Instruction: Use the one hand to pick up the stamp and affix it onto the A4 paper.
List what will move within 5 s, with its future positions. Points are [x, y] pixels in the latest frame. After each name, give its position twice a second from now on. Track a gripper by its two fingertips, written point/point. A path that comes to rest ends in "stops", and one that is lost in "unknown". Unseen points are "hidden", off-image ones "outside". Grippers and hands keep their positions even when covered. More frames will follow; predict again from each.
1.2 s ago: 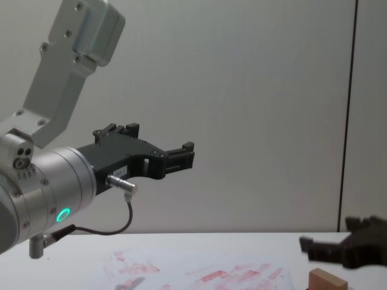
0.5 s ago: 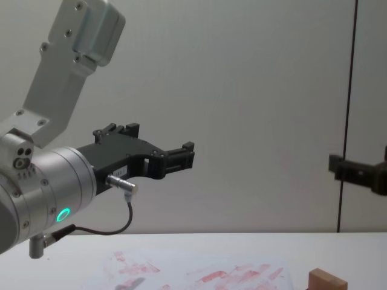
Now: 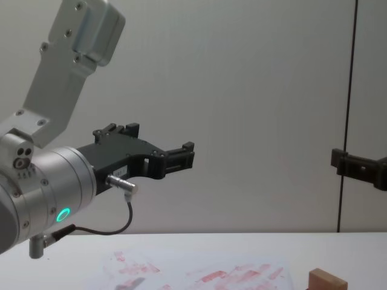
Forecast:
wooden stamp: [328, 286] [328, 286] [328, 286] [328, 286] [328, 286] [328, 286] [327, 286] [324, 286] [296, 284] [263, 280] [230, 277]
right gripper: [336, 157]/[386, 147] [339, 162]/[386, 151] [346, 189]/[386, 176] [335, 235]/[380, 219] [312, 268]/[361, 250] [300, 287]/[345, 267] [304, 288]/[334, 275] [309, 287]/[329, 279] [283, 284]/[302, 277] [251, 281]/[270, 274] [218, 278]/[237, 271]

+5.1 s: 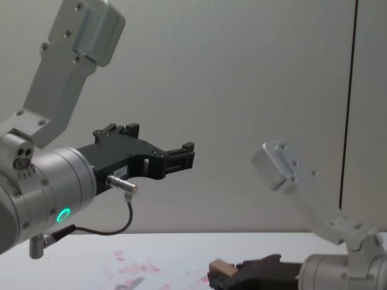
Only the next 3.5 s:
wooden stamp: [223, 276] [230, 269] [237, 261] [244, 254] [270, 259] [297, 263] [323, 268] [329, 281]
right gripper: [212, 278]/[230, 270] [219, 270]/[237, 263] [226, 262]/[244, 256] [233, 254]/[252, 249] [259, 259]/[278, 254] [285, 264]/[305, 258] [311, 269]/[331, 263] [310, 280]/[335, 269]

